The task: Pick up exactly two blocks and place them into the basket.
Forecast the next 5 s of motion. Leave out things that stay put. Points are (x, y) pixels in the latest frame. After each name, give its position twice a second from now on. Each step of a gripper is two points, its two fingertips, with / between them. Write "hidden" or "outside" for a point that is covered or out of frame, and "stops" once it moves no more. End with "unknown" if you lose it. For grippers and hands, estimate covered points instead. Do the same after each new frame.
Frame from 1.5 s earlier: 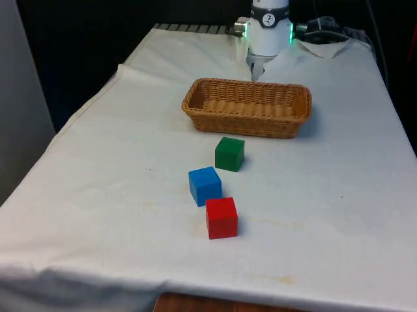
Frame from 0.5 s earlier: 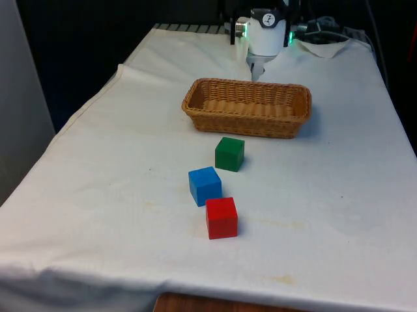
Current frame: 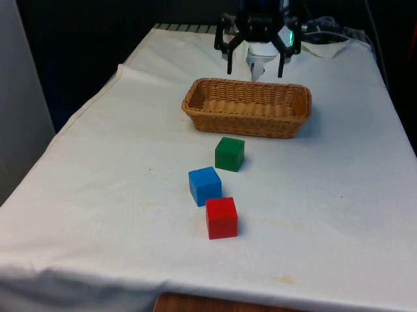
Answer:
green cube: (229, 154) (229, 154) (229, 154) (229, 154) (229, 154) (229, 154) (227, 154) (229, 129) (231, 102) (234, 81) (238, 69)
black two-finger gripper: (229, 73)/(280, 77) (218, 96)/(266, 101) (206, 119)/(253, 124) (203, 133)/(249, 139) (203, 144)/(248, 150) (211, 158)/(243, 162) (213, 159)/(240, 162) (214, 135)/(242, 138) (217, 108)/(246, 110) (220, 86)/(248, 88) (224, 75)/(251, 75)

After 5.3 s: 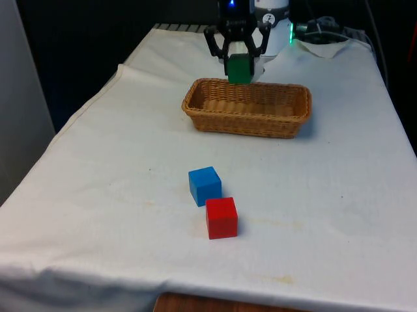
green cube: (240, 69) (237, 83) (229, 99) (228, 103) stops
black two-finger gripper: (226, 75)/(252, 75) (223, 88)/(249, 88) (216, 105)/(240, 106) (209, 105)/(244, 107) (210, 95)/(249, 95) (213, 86)/(255, 85) (215, 86)/(259, 87) (213, 94)/(260, 95) (209, 105)/(258, 107) (193, 118)/(243, 122) (167, 133)/(218, 138)

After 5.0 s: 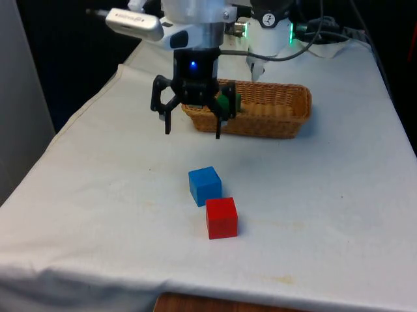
blue cube: (205, 186) (205, 186) (205, 186) (205, 186) (206, 186) (206, 186) (207, 186) (208, 185) (215, 180) (222, 159) (226, 130)
black two-finger gripper: (167, 133)/(218, 138) (168, 155)/(219, 159) (171, 173)/(222, 175) (174, 180)/(223, 181) (177, 185)/(224, 183) (179, 181)/(227, 180) (187, 189)/(226, 187) (194, 198)/(225, 195) (197, 184)/(227, 181) (203, 161)/(233, 158) (208, 131)/(238, 126)

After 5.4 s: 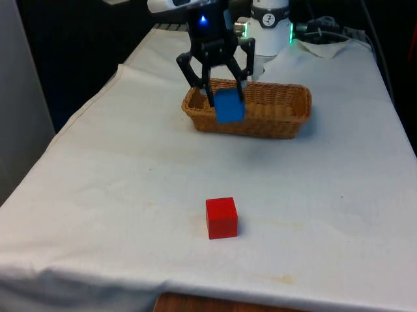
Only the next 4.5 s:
blue cube: (229, 105) (233, 82) (243, 61) (259, 56) (272, 69) (271, 84) (268, 98) (270, 105) stops
black two-finger gripper: (212, 106)/(242, 100) (216, 83)/(246, 76) (227, 62)/(256, 55) (244, 58)/(273, 51) (259, 71)/(286, 65) (259, 85)/(284, 81) (252, 93)/(283, 89) (249, 87)/(290, 80) (253, 74)/(295, 64) (257, 68)/(300, 60)

